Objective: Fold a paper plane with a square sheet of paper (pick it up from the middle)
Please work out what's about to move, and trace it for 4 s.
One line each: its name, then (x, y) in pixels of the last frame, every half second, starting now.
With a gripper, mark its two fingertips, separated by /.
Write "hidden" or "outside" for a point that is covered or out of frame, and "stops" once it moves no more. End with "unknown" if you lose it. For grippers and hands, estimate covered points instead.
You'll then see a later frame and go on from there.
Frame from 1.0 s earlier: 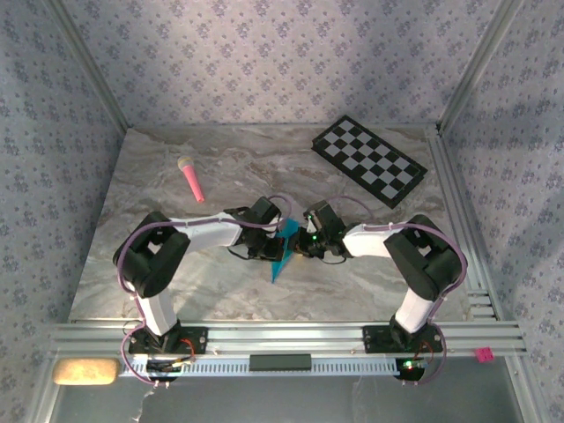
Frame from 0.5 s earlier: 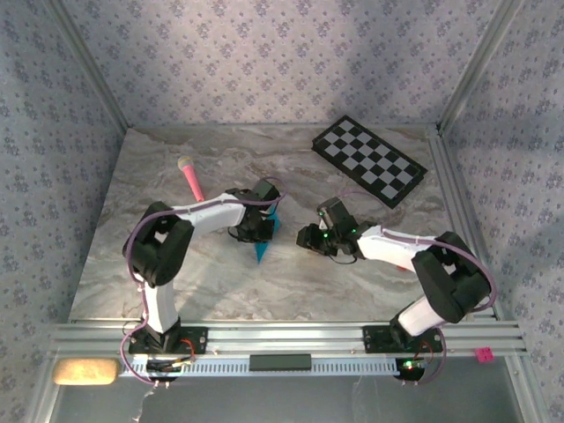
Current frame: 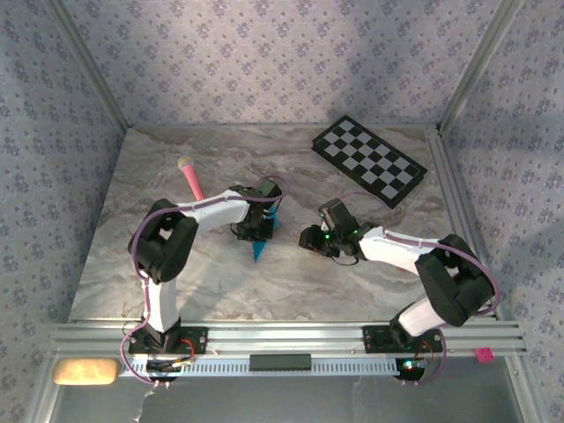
robot's left gripper: (259, 239)/(260, 240) (257, 239)/(261, 239) (258, 235)/(266, 235) (259, 231)/(269, 231) (258, 231)/(271, 229) (258, 224)/(273, 222) (206, 201)/(233, 196) (142, 208)/(173, 200) (159, 207)/(189, 204)
robot's right gripper: (302, 242)/(311, 246) (302, 243)/(312, 247) (302, 243)/(312, 247) (304, 241)/(314, 245) (305, 240)/(315, 244) (307, 240)/(317, 244) (341, 211)/(361, 215) (382, 205)/(408, 208) (373, 208)/(403, 208)

